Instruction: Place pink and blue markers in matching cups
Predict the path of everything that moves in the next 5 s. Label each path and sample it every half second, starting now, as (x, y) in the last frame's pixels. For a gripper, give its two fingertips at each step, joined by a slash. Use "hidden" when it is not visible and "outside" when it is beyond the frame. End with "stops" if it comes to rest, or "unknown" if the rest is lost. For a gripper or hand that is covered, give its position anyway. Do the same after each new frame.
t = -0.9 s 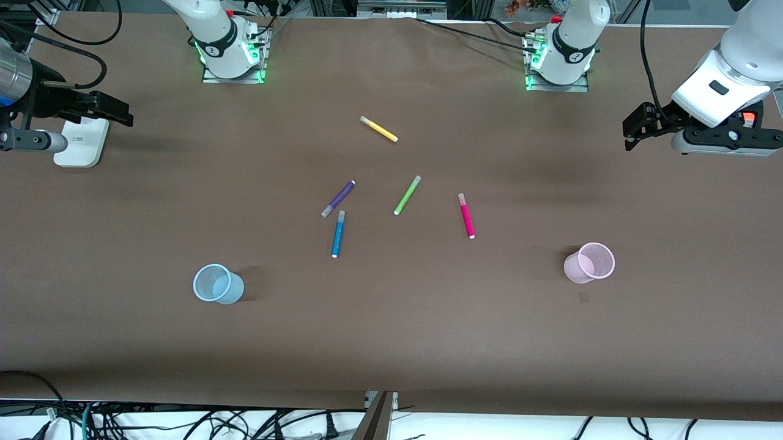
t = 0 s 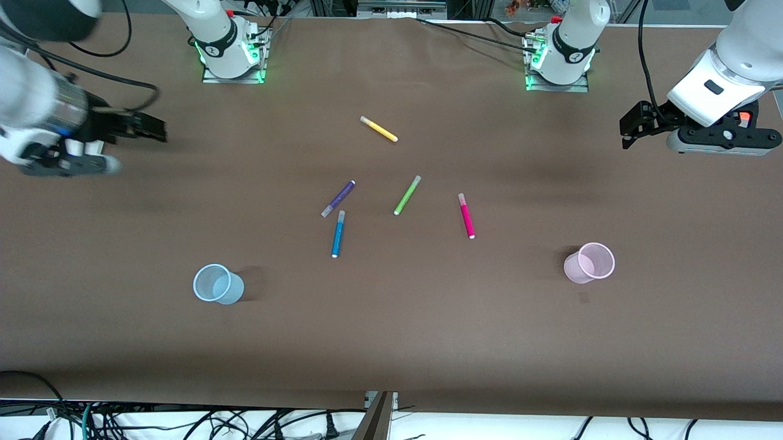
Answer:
blue marker: (338, 233) (338, 233) (338, 233) (338, 233) (338, 233) (338, 233) (321, 234) (288, 235) (256, 237) (234, 240) (221, 245)
pink marker: (466, 215) (466, 215) (466, 215) (466, 215) (466, 215) (466, 215) (466, 215) (466, 215) (466, 215) (472, 215) (482, 214)
robot's left gripper: (625, 144)/(677, 148) (625, 144)/(676, 147) (625, 142)/(676, 146) (625, 142)/(676, 145) (622, 140)/(672, 144) (579, 152)/(623, 160) (518, 190)/(555, 197) (460, 188)/(494, 187) (450, 198)/(482, 198) (449, 198)/(473, 198) (460, 199)/(466, 199)
robot's right gripper: (116, 140)/(163, 138) (212, 185)/(254, 184) (268, 214)/(305, 215) (303, 227)/(336, 230) (318, 233)/(349, 237) (324, 233)/(352, 237) (335, 238)/(341, 238) (305, 236)/(312, 237) (259, 236)/(265, 239) (220, 241)/(223, 245) (205, 250)/(206, 254)

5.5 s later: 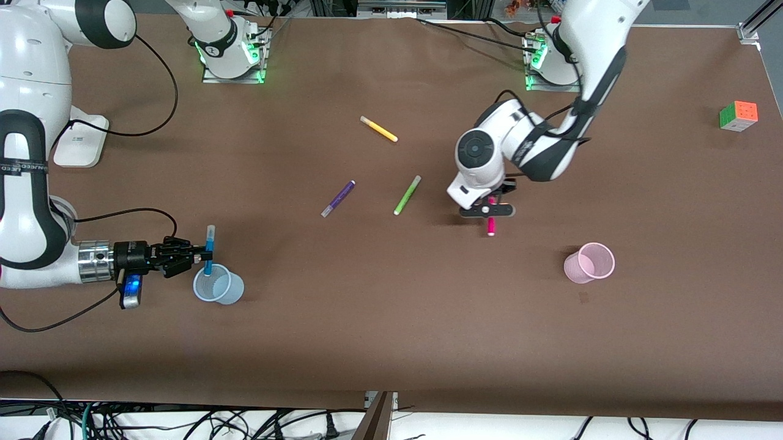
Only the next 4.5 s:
blue marker: (209, 249) hidden (210, 289) stops
pink marker: (492, 214) hidden (593, 238) (596, 256) (596, 267) (593, 261) stops
robot's left gripper: (489, 193)/(495, 193) (564, 184)/(571, 186) (626, 210)/(632, 214) (641, 232)/(645, 238) (635, 231)/(645, 250) (636, 207)/(667, 238) (631, 192)/(673, 214) (645, 188)/(695, 197) (658, 174)/(707, 175) (653, 171)/(702, 173)
robot's right gripper: (211, 251)/(212, 255) (212, 251)/(213, 257) (202, 251)/(203, 258) (133, 189)/(158, 195) (96, 105)/(152, 111) (96, 103)/(153, 109) (96, 104)/(153, 110) (102, 106)/(153, 111) (97, 87)/(143, 95) (106, 88)/(152, 95)

